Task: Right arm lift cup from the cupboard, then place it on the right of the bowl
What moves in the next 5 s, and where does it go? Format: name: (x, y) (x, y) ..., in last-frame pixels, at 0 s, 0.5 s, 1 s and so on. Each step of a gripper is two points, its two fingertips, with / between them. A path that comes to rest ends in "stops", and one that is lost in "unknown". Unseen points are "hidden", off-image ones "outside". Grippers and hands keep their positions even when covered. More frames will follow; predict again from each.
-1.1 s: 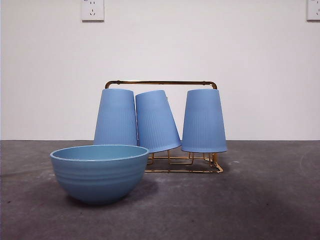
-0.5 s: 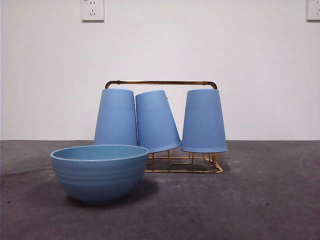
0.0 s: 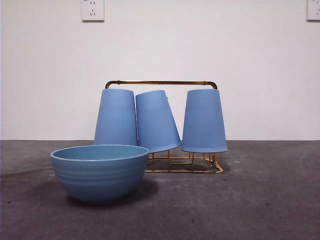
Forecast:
blue ribbed cup: (204, 121) (204, 121) (204, 121) (204, 121) (204, 121) (204, 121) (204, 121) (203, 120) (203, 64) (223, 28) (191, 71)
right black gripper: outside outside outside outside (264, 41)/(299, 56) (193, 72)/(232, 79) (187, 89)/(222, 93) (190, 103)/(220, 102) (194, 43)/(225, 48) (219, 1)/(253, 7) (196, 35)/(226, 68)

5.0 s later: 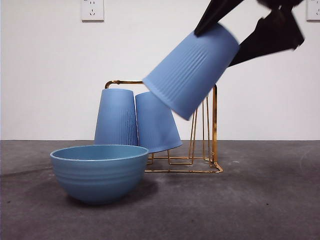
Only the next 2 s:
blue ribbed cup: (191, 71) (191, 73) (174, 87) (147, 90) (138, 81)
right black gripper: (195, 35)/(226, 67) (204, 38)/(223, 81) (188, 53)/(205, 95) (165, 60)/(178, 102) (159, 55)/(170, 99)
left black gripper: outside (88, 0)/(71, 56) (119, 15)/(102, 87) (131, 33)/(120, 79) (129, 53)/(125, 61)

